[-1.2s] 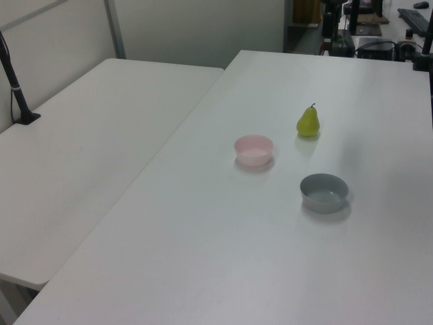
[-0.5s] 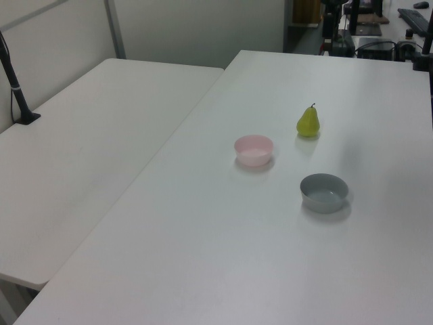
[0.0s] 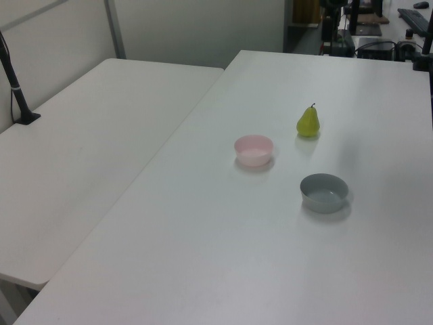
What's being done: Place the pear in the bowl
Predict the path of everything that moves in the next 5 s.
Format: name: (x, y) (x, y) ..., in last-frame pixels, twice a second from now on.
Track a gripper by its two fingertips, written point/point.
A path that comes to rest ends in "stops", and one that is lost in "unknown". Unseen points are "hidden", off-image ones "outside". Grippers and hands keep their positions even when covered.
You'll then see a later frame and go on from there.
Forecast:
green pear: (309, 123) (309, 123) (309, 123) (309, 123) (308, 123) (307, 122) (307, 95) (296, 92) (270, 114) (258, 133) (256, 145)
gripper: (333, 41)/(327, 54) (321, 63)/(315, 76) (313, 86)/(308, 102) (314, 107)/(311, 123) (310, 116)/(308, 133) (309, 117)/(308, 132) (310, 86)/(307, 100) (303, 84)/(300, 99) (269, 110)/(263, 125) (262, 133)/(254, 149) (259, 136)/(250, 154)

